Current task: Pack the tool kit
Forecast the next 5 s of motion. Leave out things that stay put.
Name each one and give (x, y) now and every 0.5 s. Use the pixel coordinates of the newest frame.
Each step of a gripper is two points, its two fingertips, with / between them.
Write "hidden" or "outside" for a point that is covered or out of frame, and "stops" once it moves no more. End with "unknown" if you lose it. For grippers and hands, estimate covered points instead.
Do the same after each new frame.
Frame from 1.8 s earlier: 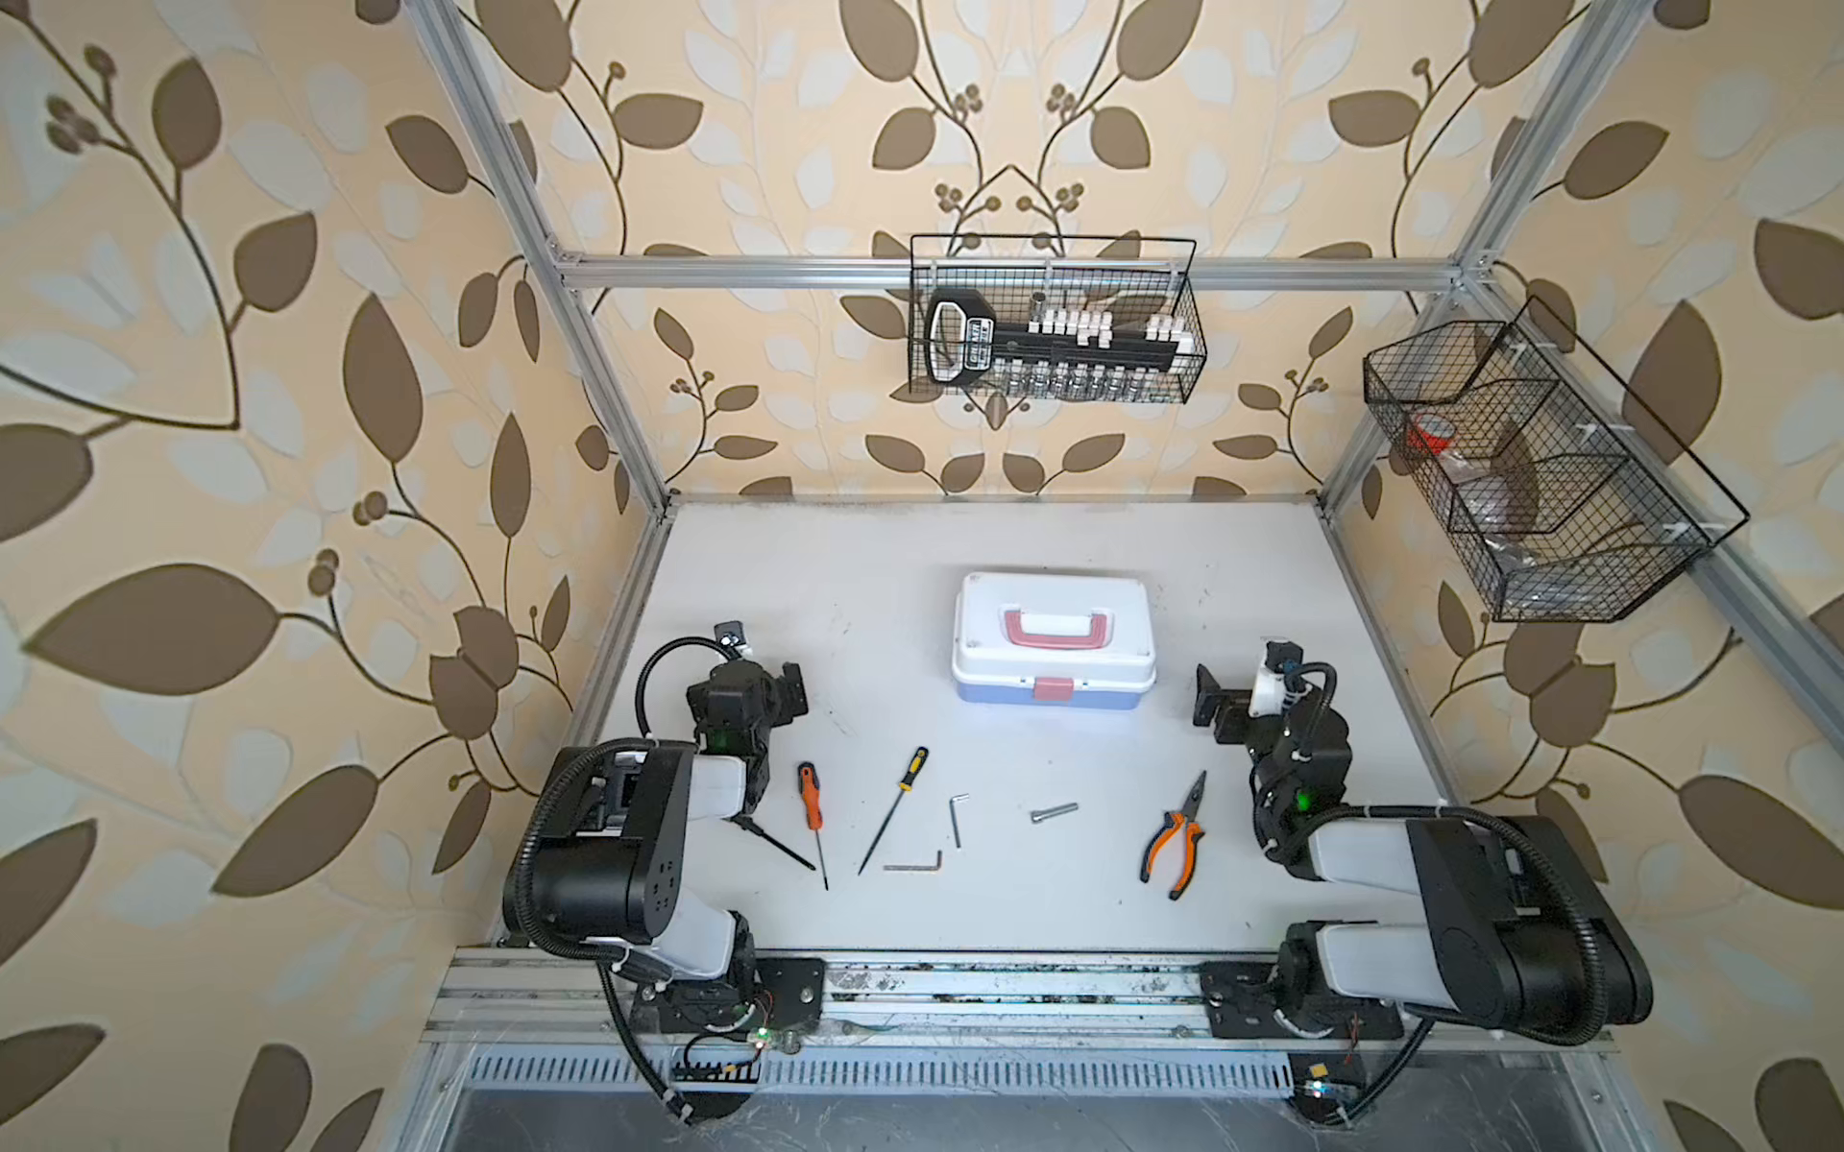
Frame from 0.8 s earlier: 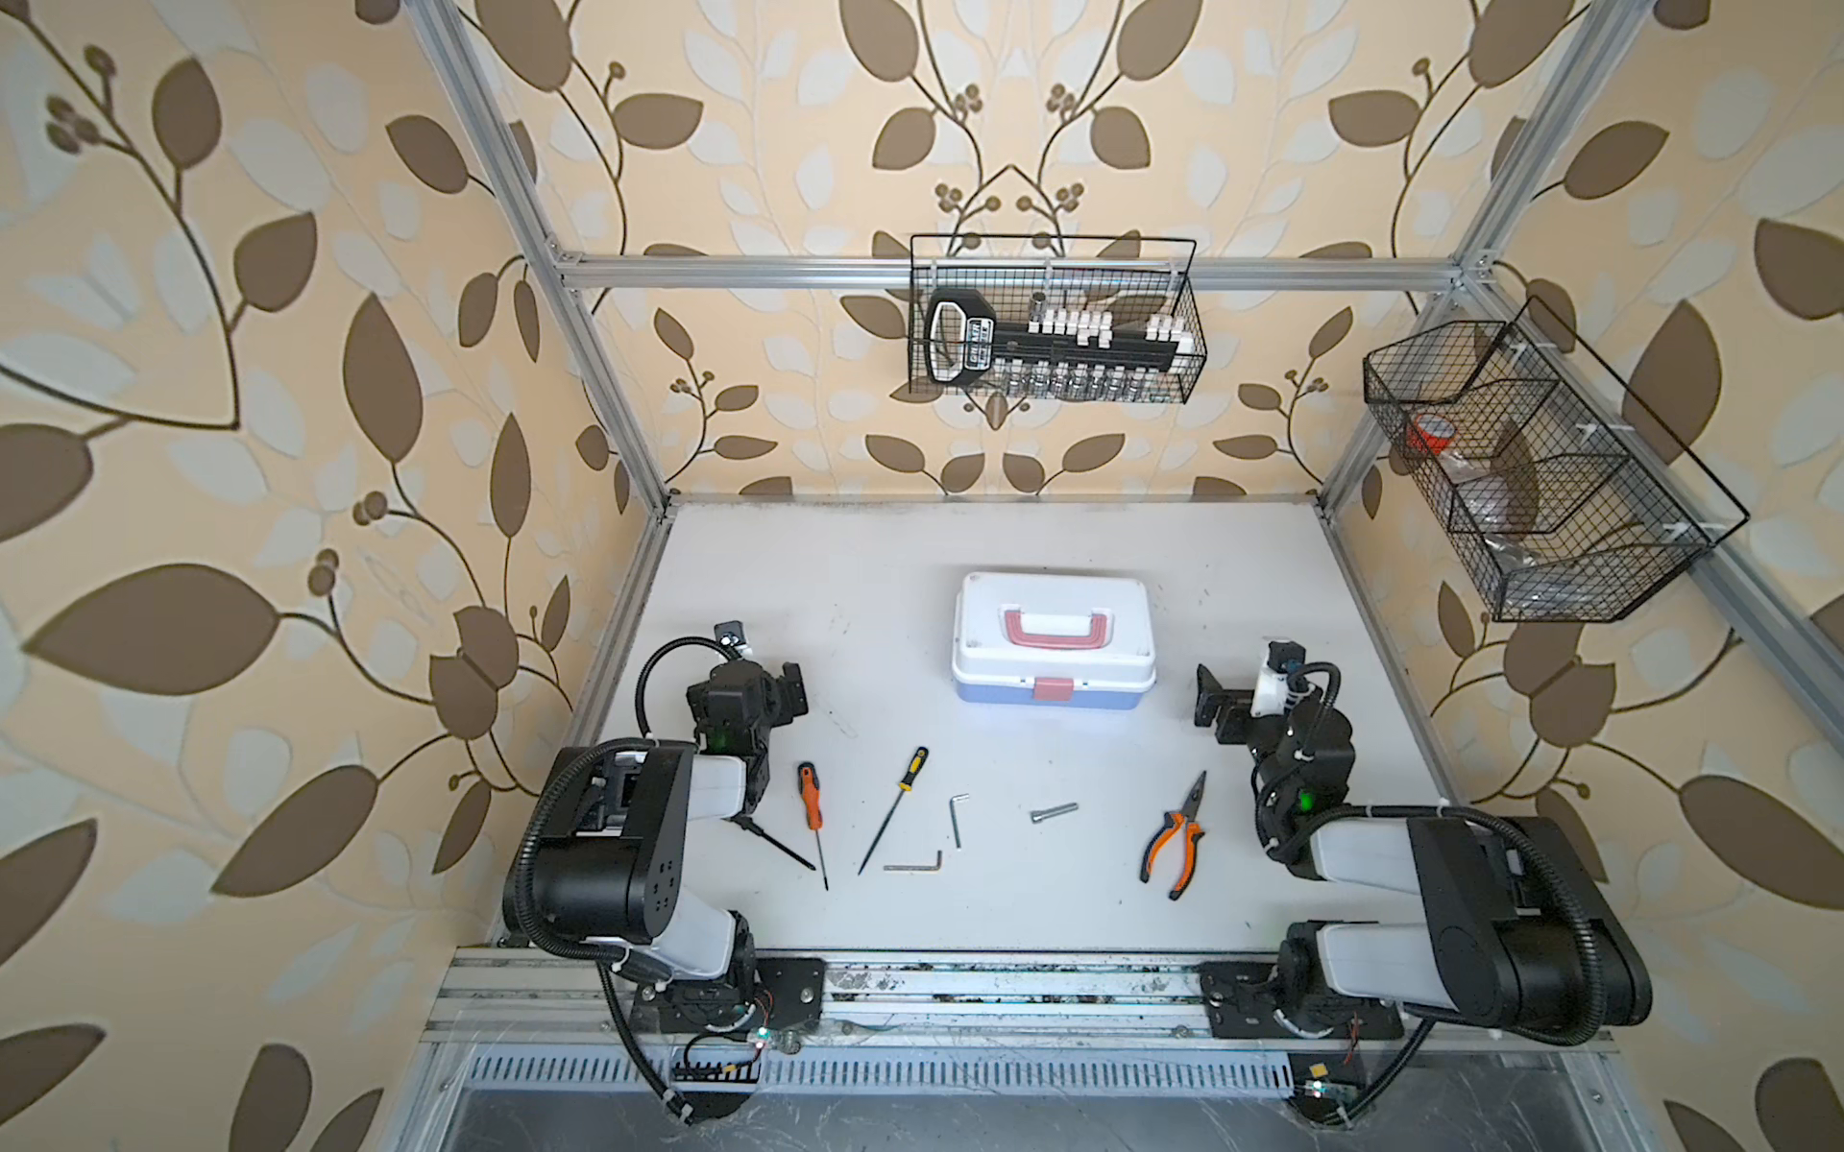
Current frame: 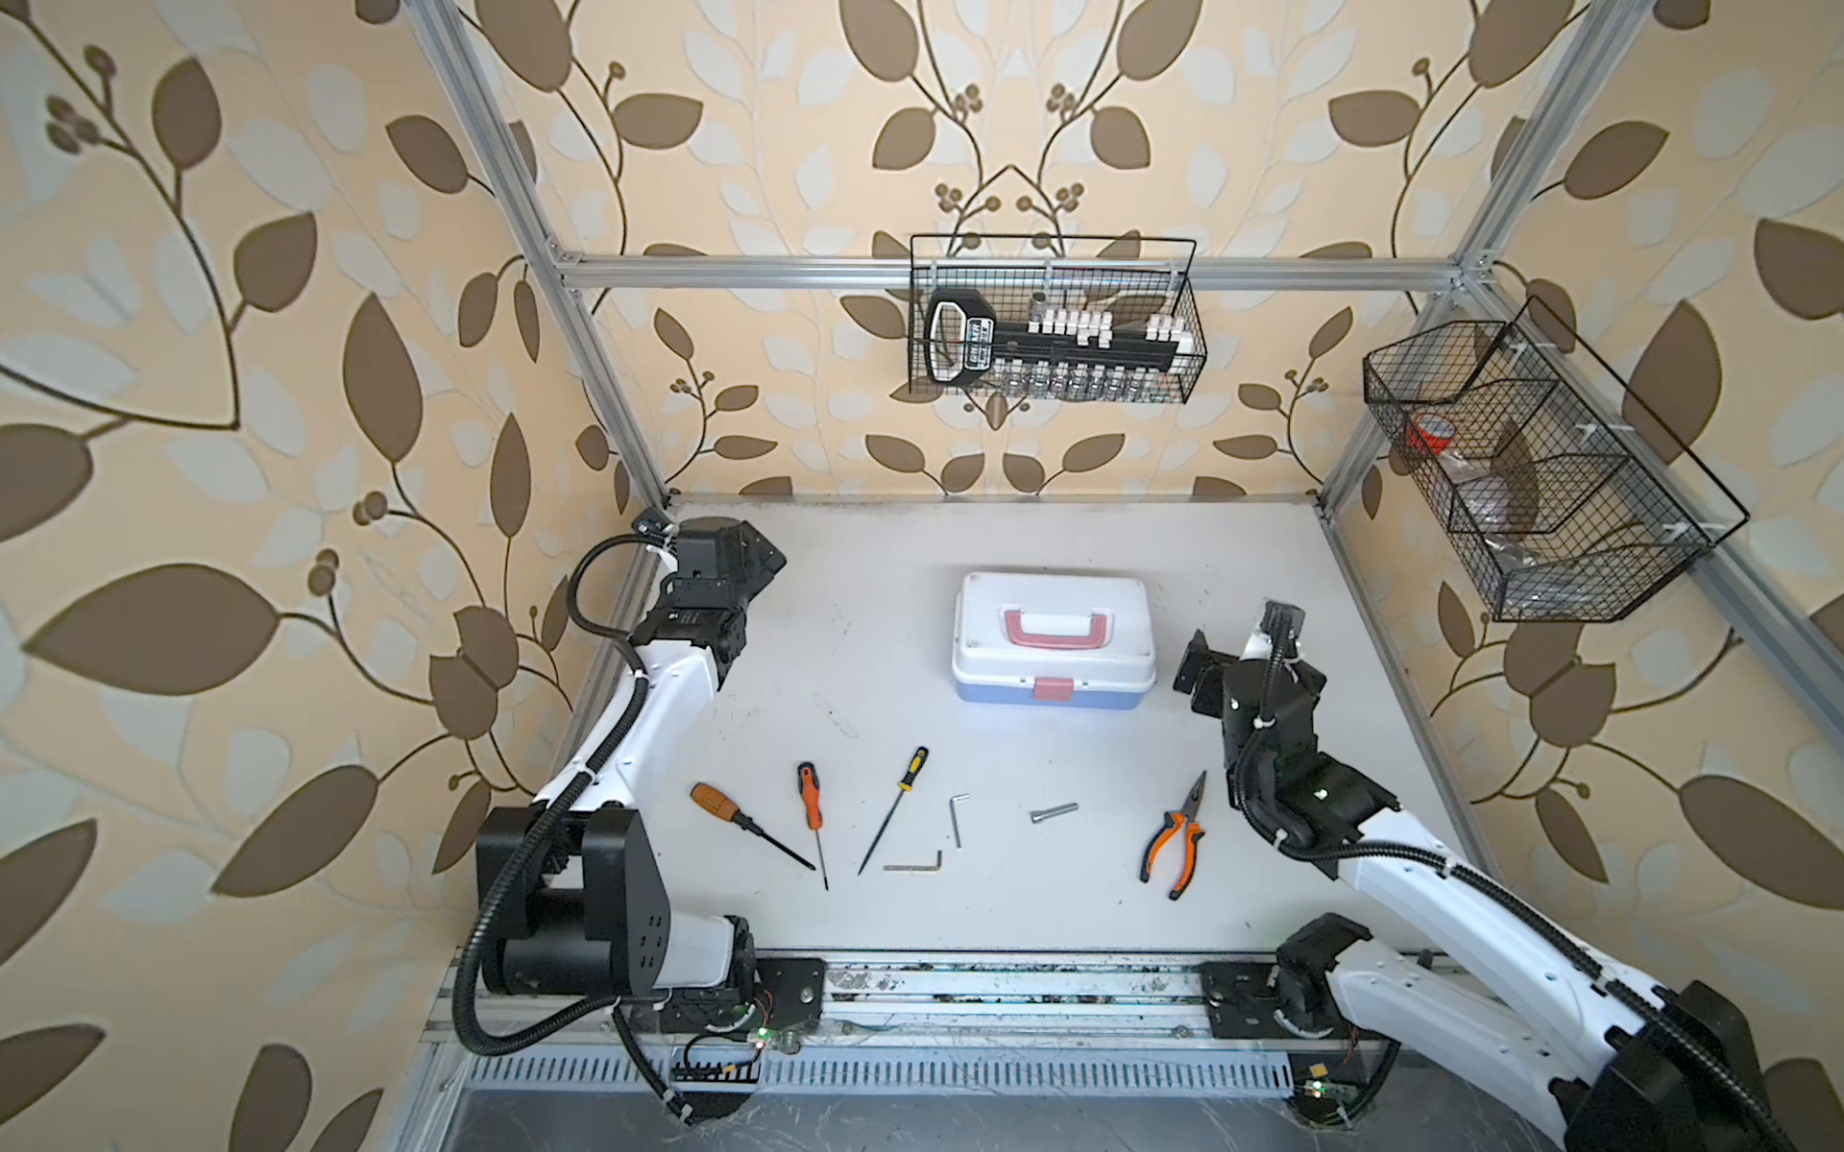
white and blue plastic toolbox: (1055, 636) (1055, 636) (1055, 636) (1054, 636) (1042, 633) (1029, 631) (997, 634) stops
robot's left gripper: (699, 591)/(752, 541) (846, 545)/(868, 528) (939, 535)/(950, 530) (972, 527)/(980, 524) (983, 570)/(988, 568) (956, 612)/(959, 611) (931, 610)/(937, 607) (944, 572)/(1010, 570) (930, 584)/(996, 588) (950, 598)/(1013, 606) (956, 597)/(1006, 605)
robot's right gripper: (1198, 635)/(1280, 654) (1193, 730)/(1199, 731) (1170, 735)/(1171, 735) (1152, 713)/(1154, 713) (1140, 677)/(1142, 677) (1097, 638)/(1098, 638) (1076, 633)/(1078, 633) (1093, 634)/(1116, 643) (1067, 645)/(1087, 657) stops

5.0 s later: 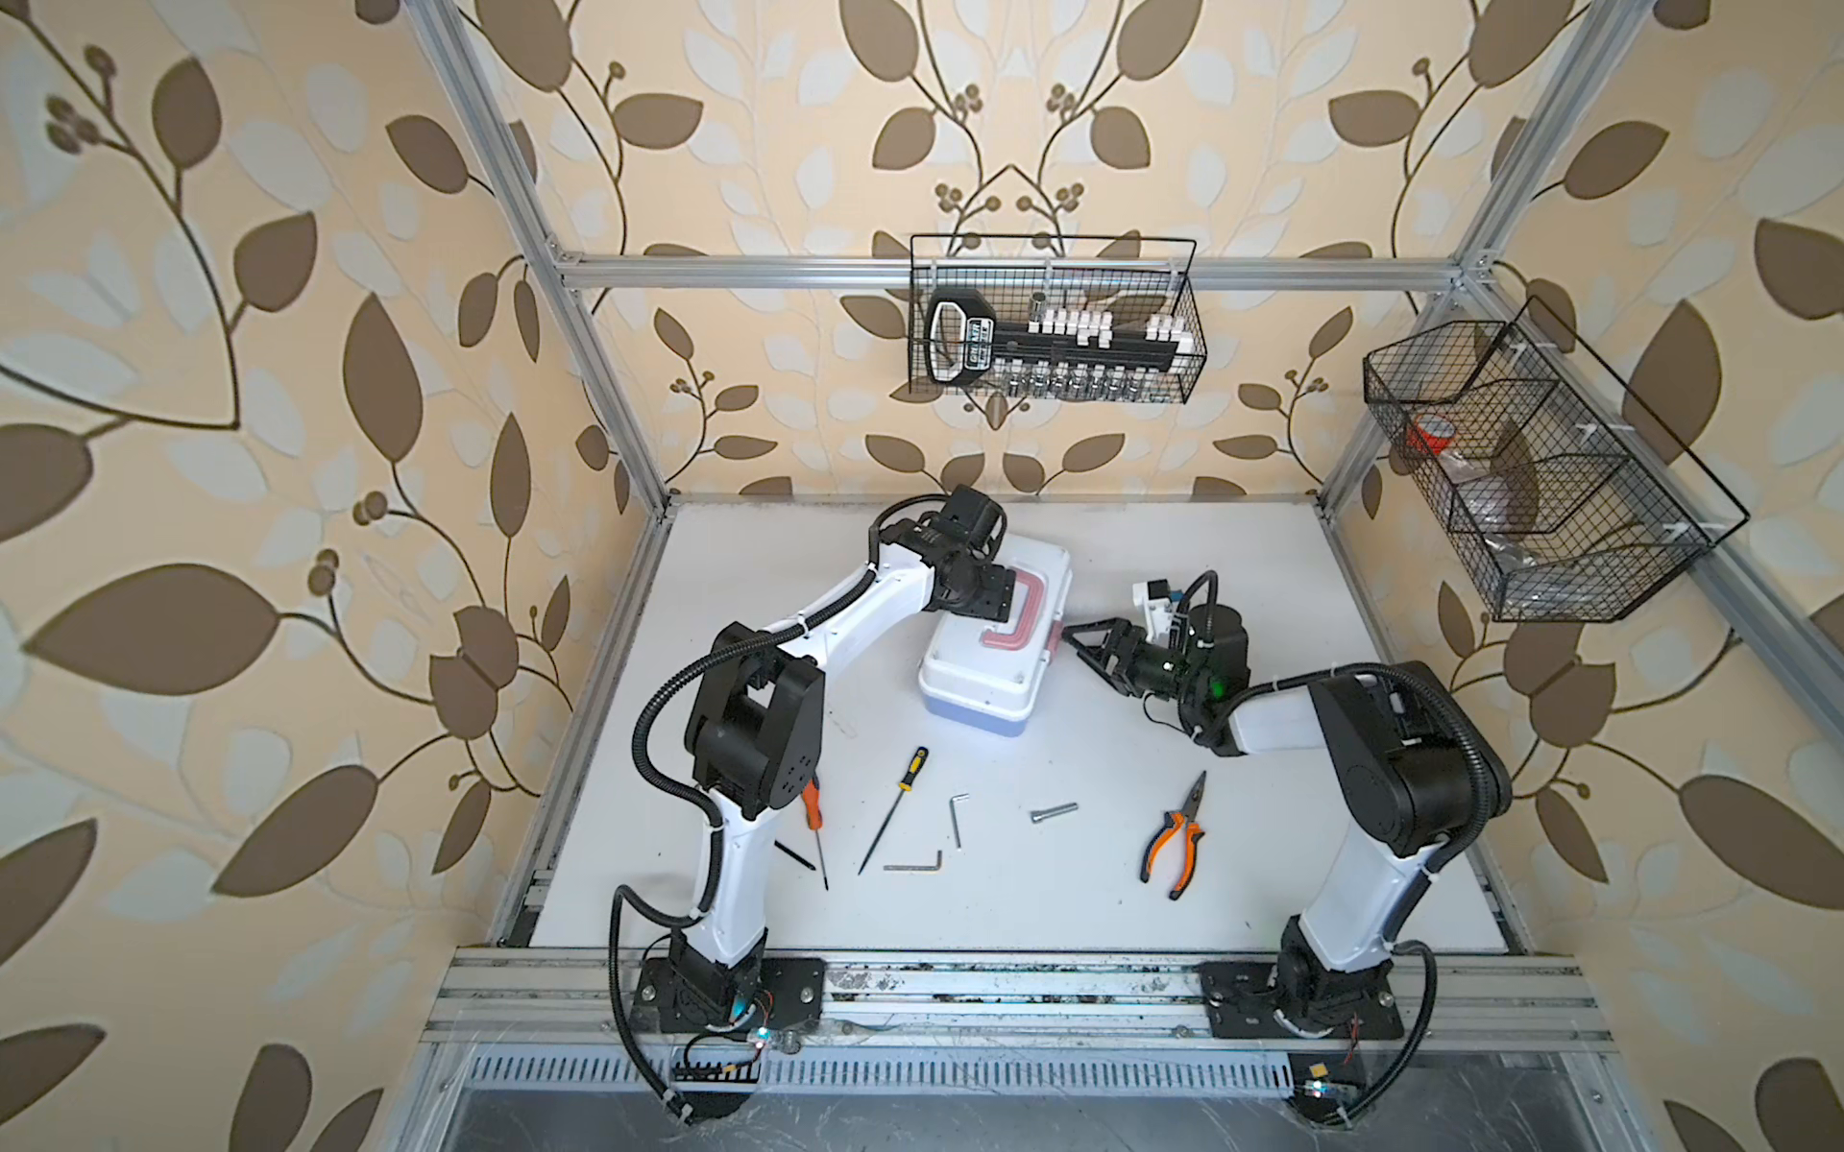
robot's right gripper: (1065, 633)/(1079, 652) (1072, 634)/(1087, 651) (1073, 645)/(1091, 662) (1055, 621)/(1076, 637) (1035, 623)/(1053, 639) (1031, 607)/(1041, 625) (1034, 609)/(1044, 625) (1045, 617)/(1062, 626) (1034, 615)/(1058, 628) (1031, 598)/(1047, 617) (1029, 595)/(1045, 616)

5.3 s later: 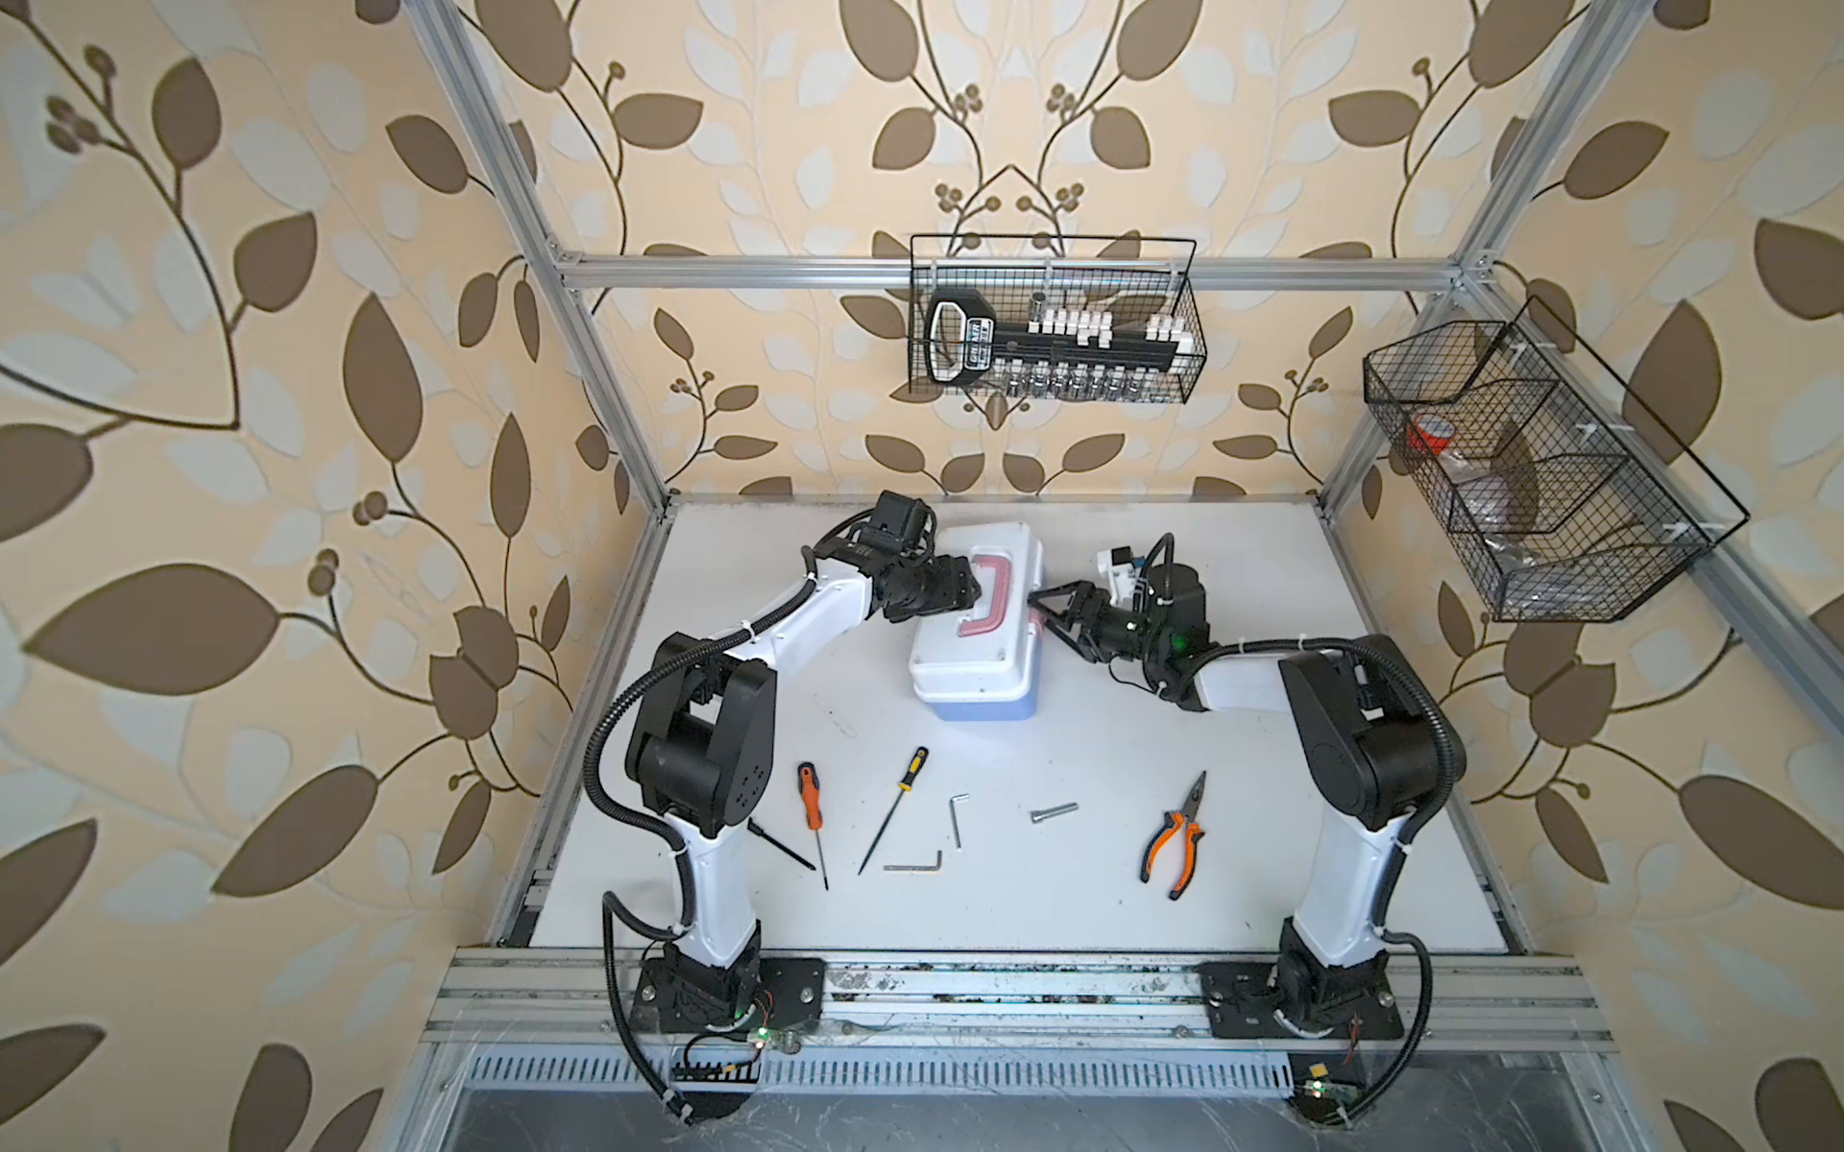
robot's right gripper: (1030, 600)/(1046, 622) (1032, 606)/(1041, 627) (1033, 606)/(1040, 625) (1034, 608)/(1044, 624) (1034, 605)/(1049, 618) (1038, 607)/(1058, 617) (1049, 610)/(1065, 622) (1060, 615)/(1071, 640) (1073, 619)/(1093, 647) (1085, 626)/(1096, 632) (1056, 619)/(1064, 623)

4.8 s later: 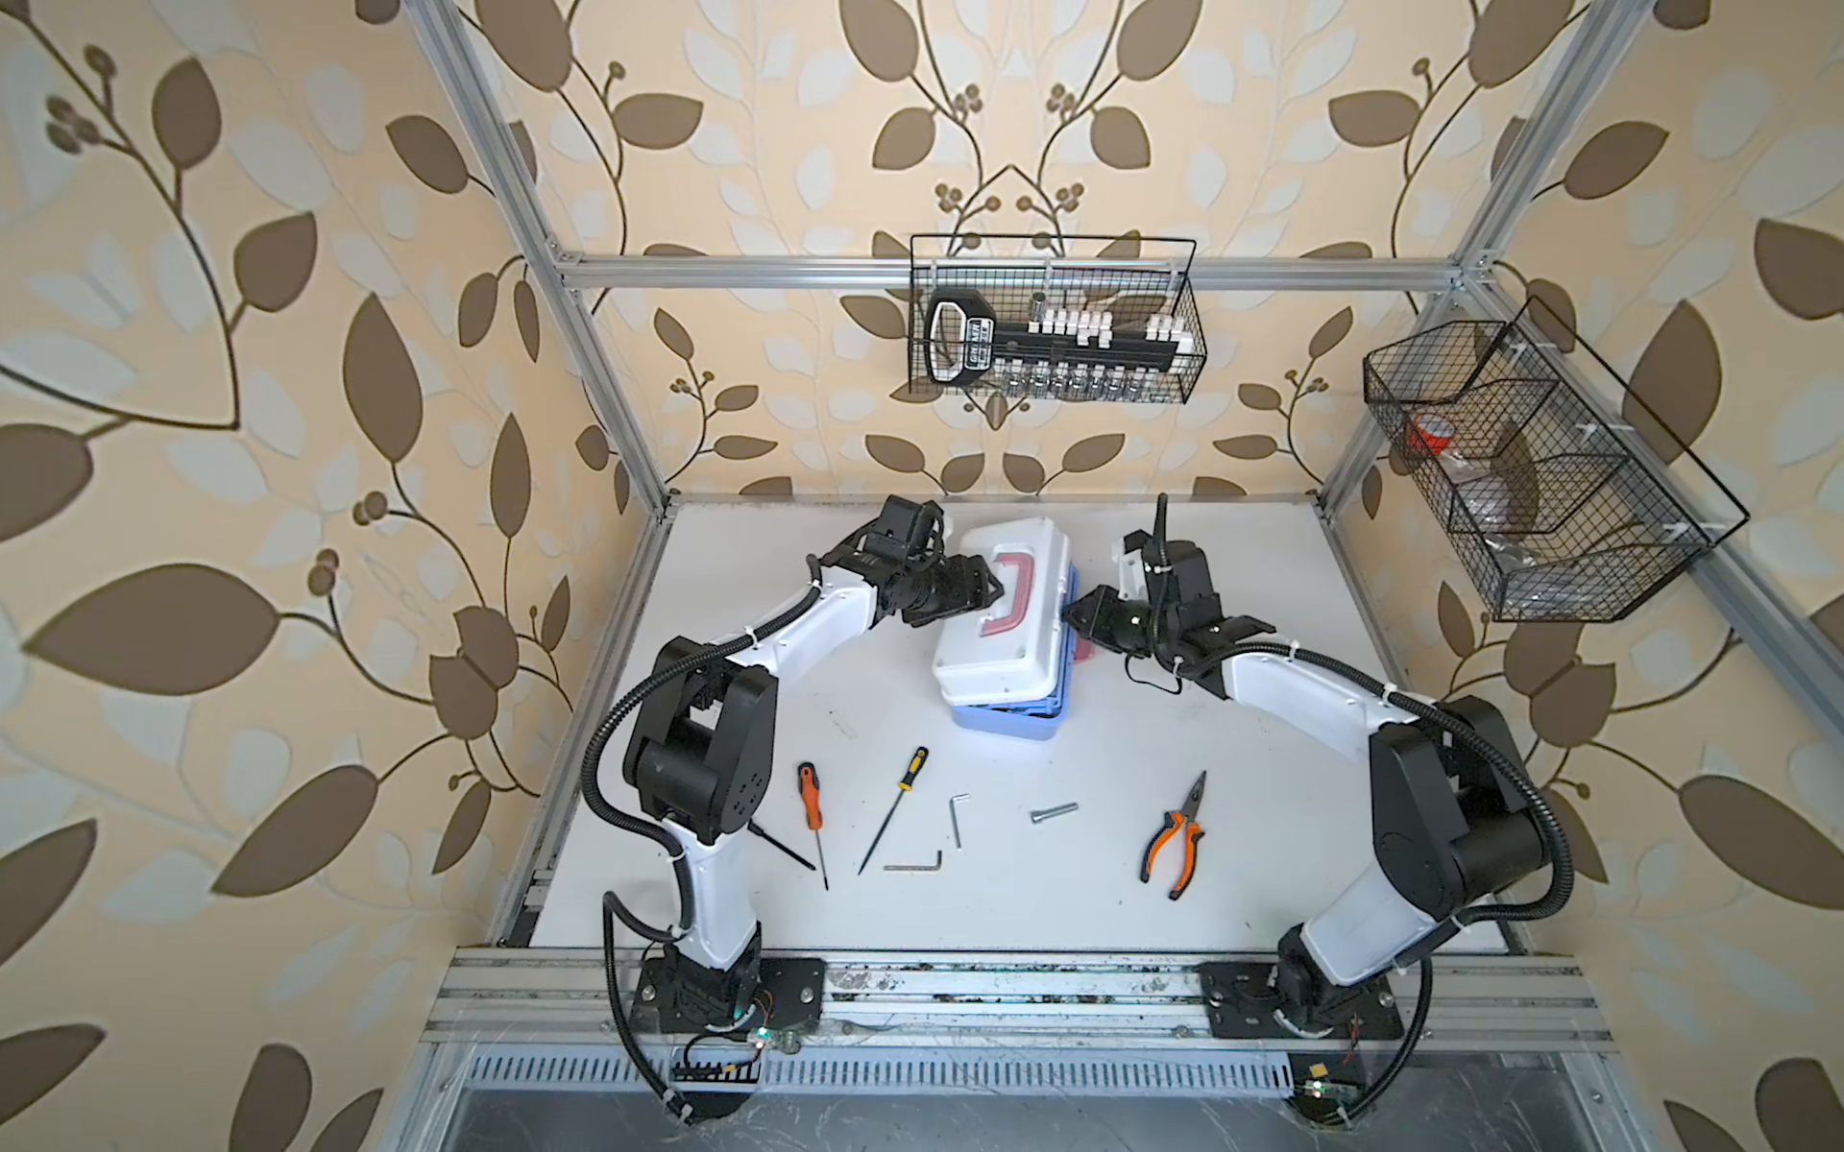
robot's left gripper: (958, 603)/(1001, 591) (945, 604)/(1002, 585) (898, 590)/(963, 570) (916, 579)/(978, 558) (915, 580)/(979, 559) (913, 594)/(978, 575) (909, 592)/(965, 577) (884, 603)/(933, 585) (866, 624)/(916, 595) (855, 646)/(908, 609) (850, 652)/(900, 612)
robot's right gripper: (1063, 612)/(1072, 616) (1045, 614)/(1054, 619) (1017, 592)/(1026, 598) (1000, 595)/(1010, 601) (971, 573)/(980, 579) (964, 574)/(971, 580) (987, 577)/(995, 584) (1071, 615)/(1084, 623) (1061, 664)/(1083, 673) stops

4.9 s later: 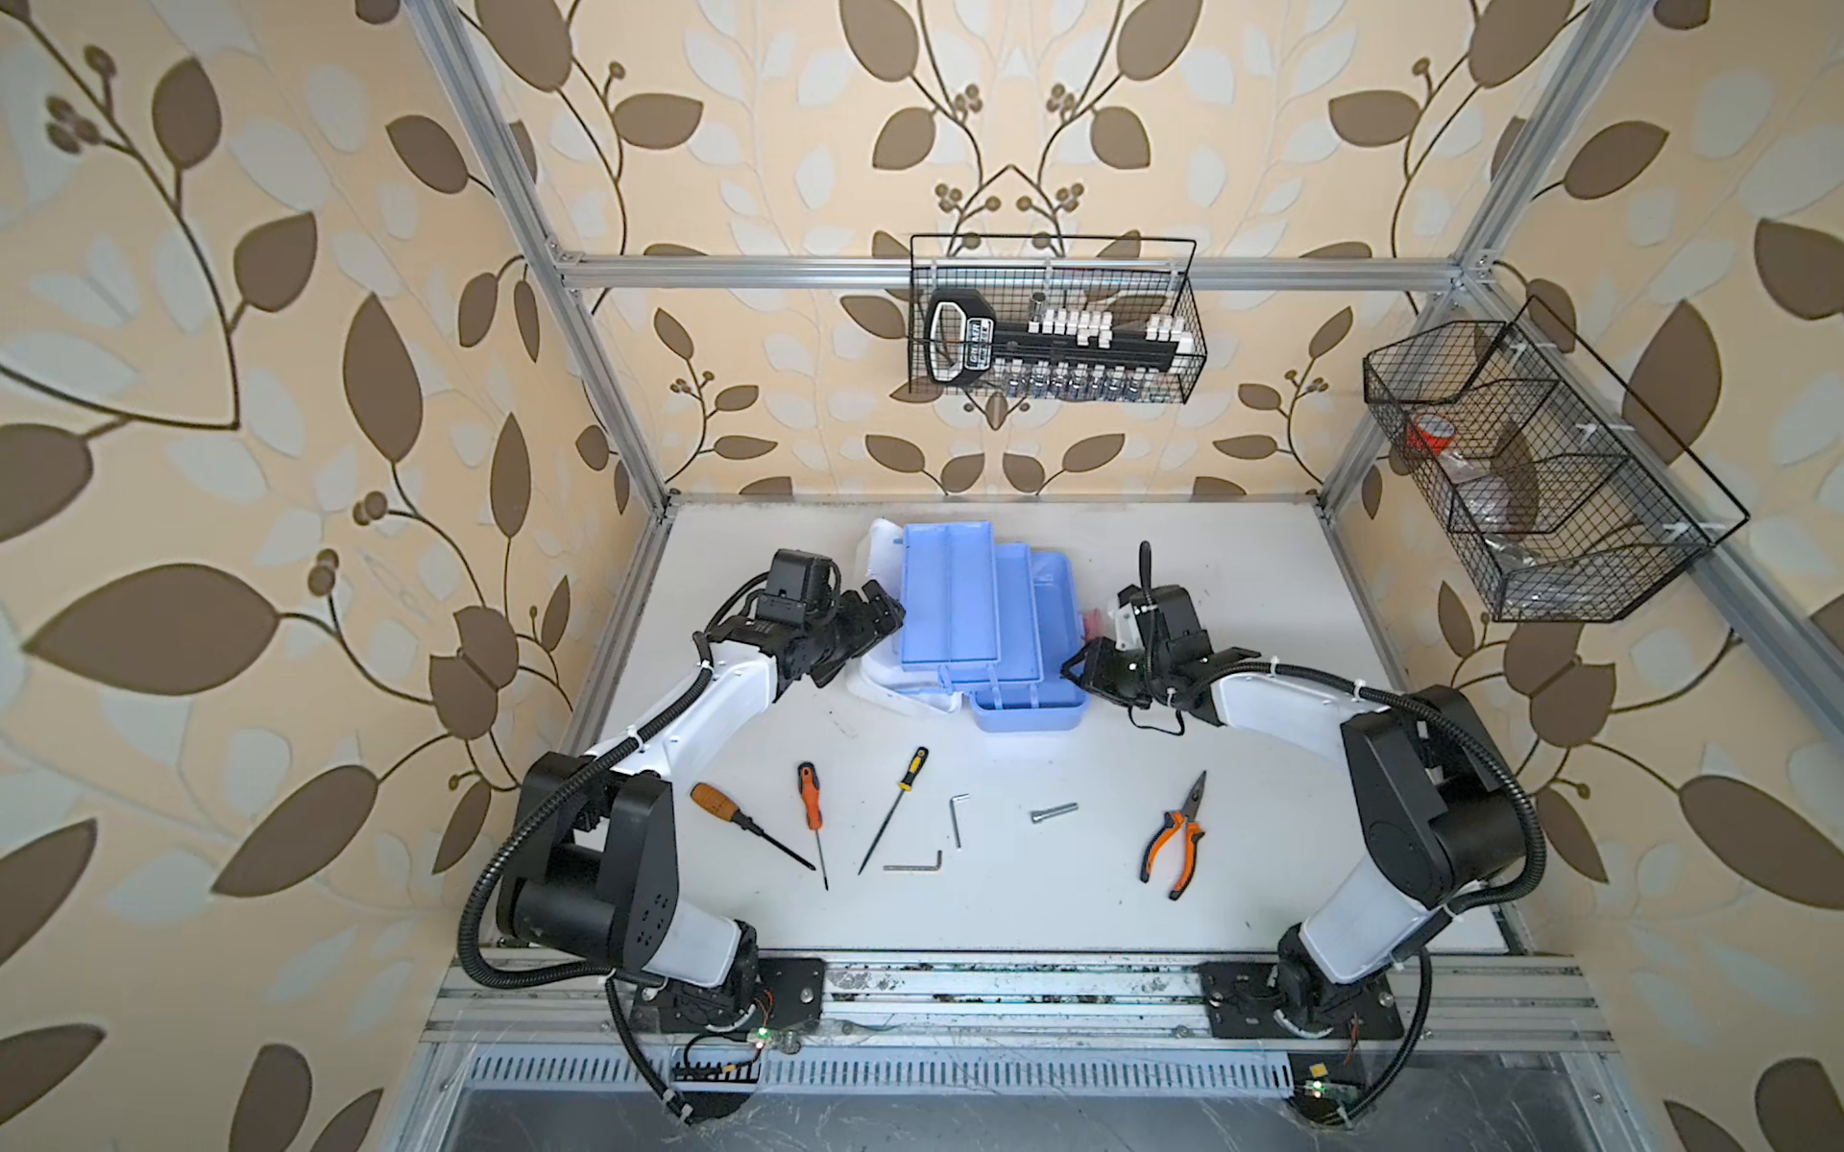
robot's left gripper: (850, 650)/(902, 611) (849, 647)/(897, 606) (844, 645)/(890, 603) (839, 661)/(884, 617) (833, 649)/(879, 603) (822, 617)/(859, 584) (828, 647)/(837, 640) (835, 676)/(844, 668) (850, 678)/(861, 669) stops
robot's right gripper: (1063, 669)/(1081, 677) (1064, 666)/(1082, 674) (1064, 664)/(1082, 672) (1064, 665)/(1081, 674) (1063, 663)/(1083, 672) (1100, 677)/(1125, 684) (1124, 723)/(1155, 728) (1106, 795)/(1139, 797) (1055, 847)/(1100, 848) (1014, 808)/(1059, 816) (1020, 788)/(1055, 790)

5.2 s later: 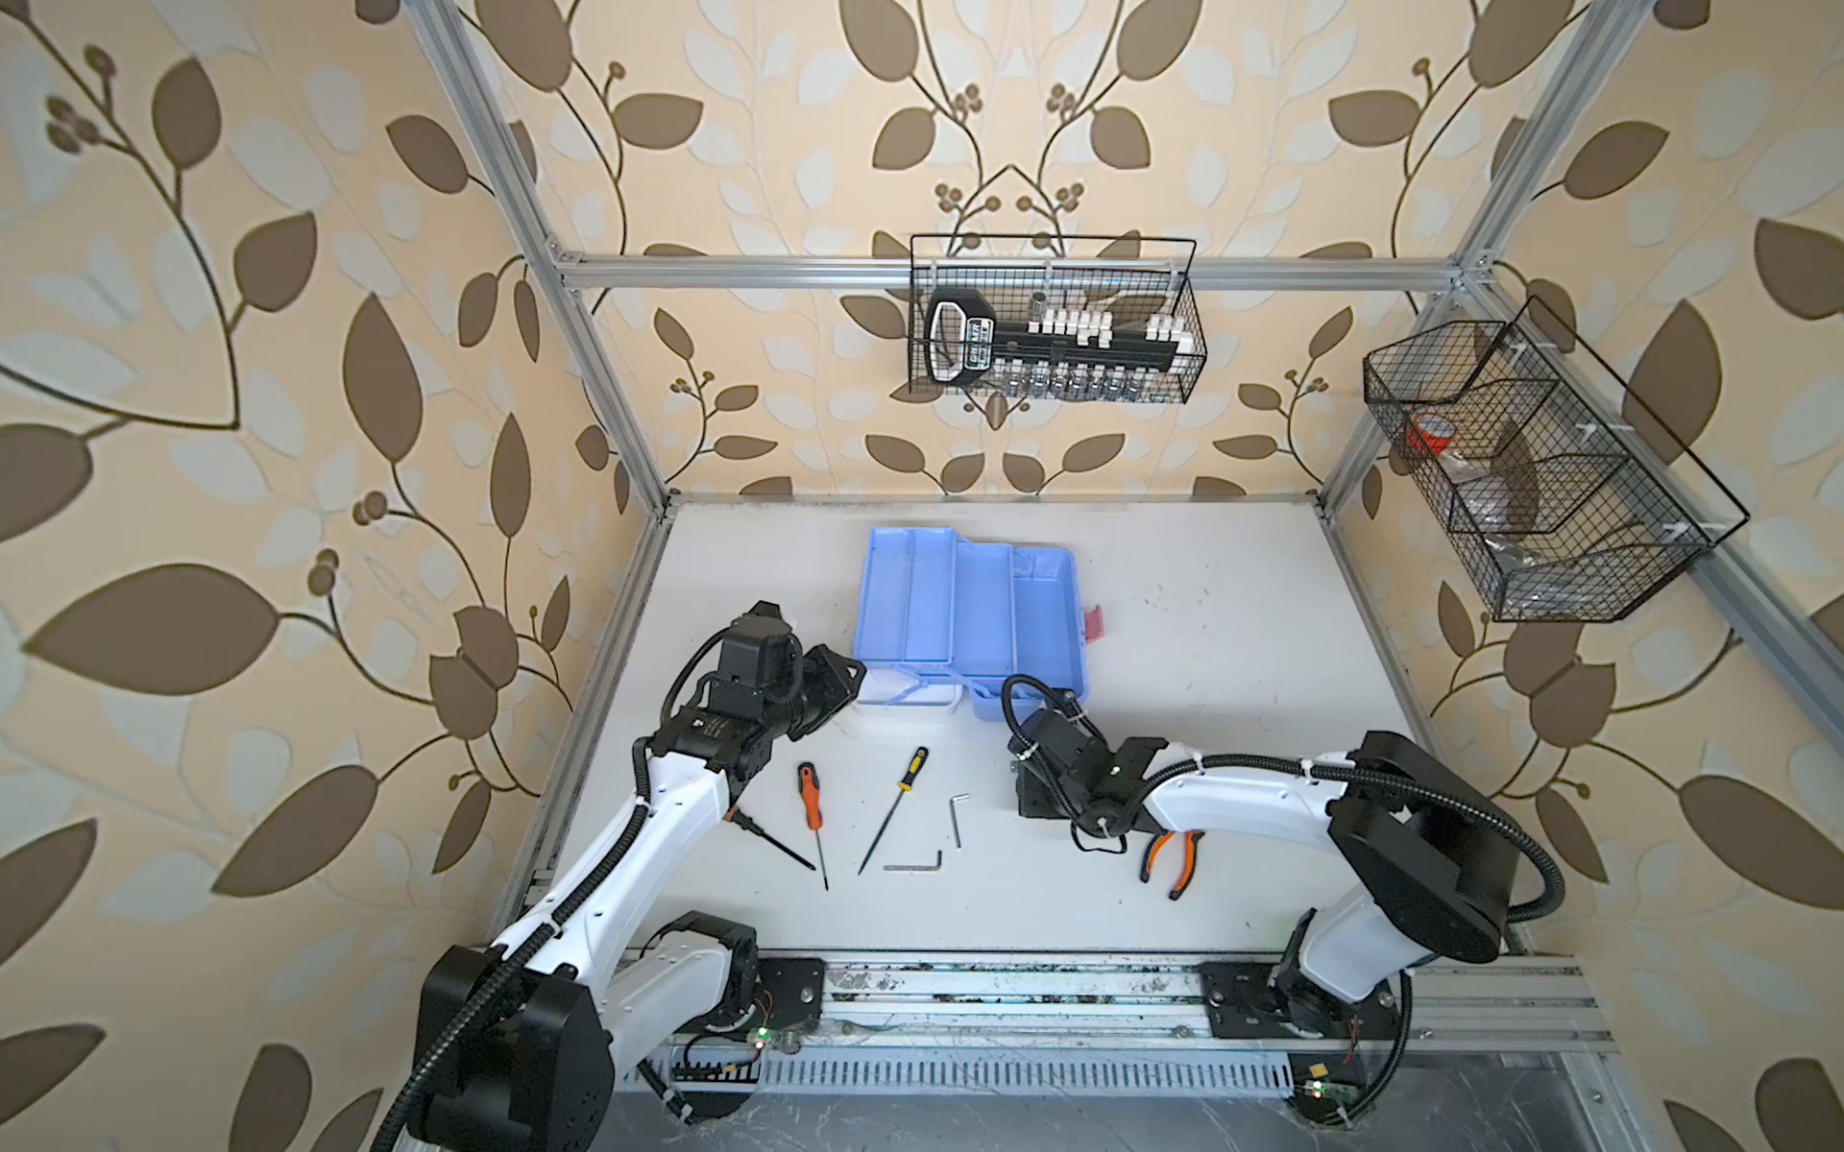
orange-handled pliers: (1176, 838) (1176, 838) (1176, 838) (1176, 838) (1176, 818) (1147, 749) (1094, 641) (1063, 613) (1034, 639) stops
robot's left gripper: (852, 677)/(862, 667) (906, 699)/(915, 694) (967, 721)/(982, 718) (965, 708)/(980, 705) (914, 692)/(935, 688) (853, 703)/(876, 693) (849, 704)/(869, 692) (846, 707)/(869, 692) (839, 711)/(863, 694) stops
robot's right gripper: (1020, 787)/(1057, 788) (1068, 780)/(1109, 783) (1183, 816)/(1222, 832) (1187, 836)/(1208, 844) (1182, 820)/(1192, 823) (1149, 751)/(1158, 752) (1104, 650)/(1113, 649) (1071, 613)/(1078, 612) (1038, 639)/(1045, 637) (1034, 651)/(1042, 651) (1022, 643)/(1041, 643)

